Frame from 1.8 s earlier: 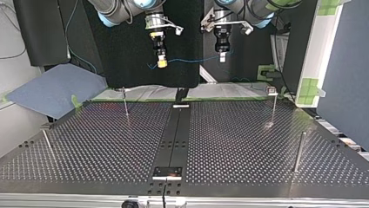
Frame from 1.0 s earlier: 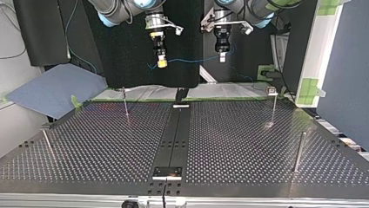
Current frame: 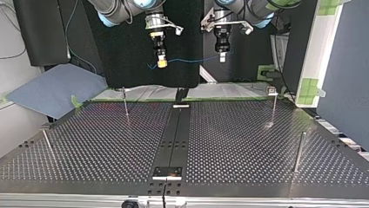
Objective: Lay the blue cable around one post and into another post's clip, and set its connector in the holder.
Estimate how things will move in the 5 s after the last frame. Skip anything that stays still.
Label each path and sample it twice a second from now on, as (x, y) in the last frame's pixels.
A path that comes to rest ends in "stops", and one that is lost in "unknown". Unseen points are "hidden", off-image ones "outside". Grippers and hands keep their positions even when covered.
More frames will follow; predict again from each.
blue cable: (203, 60) (203, 60) (203, 60) (203, 60) (203, 60) (203, 60) (203, 60) (204, 57) (204, 56) (205, 63) (208, 76)
robot's left gripper: (222, 61) (222, 61) (222, 61) (222, 61) (222, 61) (222, 61) (222, 61) (219, 59) (219, 57) (225, 63) (235, 80)
robot's right gripper: (162, 63) (162, 63) (162, 63) (162, 63) (162, 63) (162, 63) (162, 63) (168, 59) (167, 54) (160, 63) (164, 77)

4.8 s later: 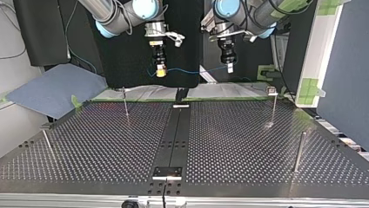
blue cable: (205, 71) (213, 82) (220, 93) (229, 102) (242, 110) (255, 118) (270, 124) (277, 134) (280, 147) (277, 146) (269, 142)
robot's left gripper: (230, 72) (246, 87) (258, 100) (279, 113) (302, 120) (340, 133) (357, 142) outside (367, 161) (347, 162) (327, 154)
robot's right gripper: (161, 72) (167, 85) (173, 93) (178, 101) (187, 113) (200, 118) (212, 123) (214, 134) (211, 150) (211, 145) (209, 138)

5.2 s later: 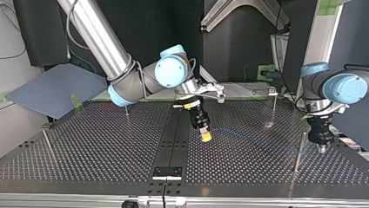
blue cable: (266, 140) (259, 133) (254, 130) (247, 131) (235, 131) (228, 131) (224, 128) (220, 123) (217, 118) (215, 112) (214, 110)
robot's left gripper: (322, 151) (311, 144) (300, 144) (300, 141) (298, 147) stops
robot's right gripper: (205, 133) (200, 123) (195, 115) (178, 113) (156, 112) (136, 106) (129, 95) (115, 84) (106, 76) (102, 60) (101, 55)

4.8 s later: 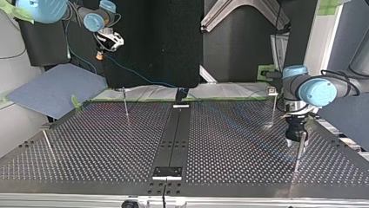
blue cable: (214, 110) (214, 109) (214, 109) (214, 104) (216, 105) (216, 109) (217, 108) (217, 112) (217, 115) (217, 117) (217, 119)
robot's right gripper: (101, 55) (102, 56) (103, 52) (104, 48) (109, 56) (103, 61) (105, 72) (99, 80) (97, 88) (96, 92) (94, 85)

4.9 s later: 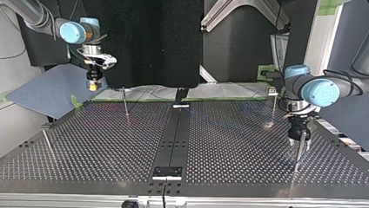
blue cable: (217, 119) (216, 118) (216, 117) (216, 114) (217, 112) (217, 112) (217, 111) (217, 110) stops
robot's left gripper: (300, 146) (300, 146) (300, 146) (300, 146) (300, 146) (300, 145) (297, 144) (293, 141) (289, 142) (287, 130) (284, 123)
robot's right gripper: (95, 86) (93, 79) (93, 77) (98, 73) (105, 70) (103, 79) (97, 87) (97, 88) (98, 88) (101, 88) (104, 88)

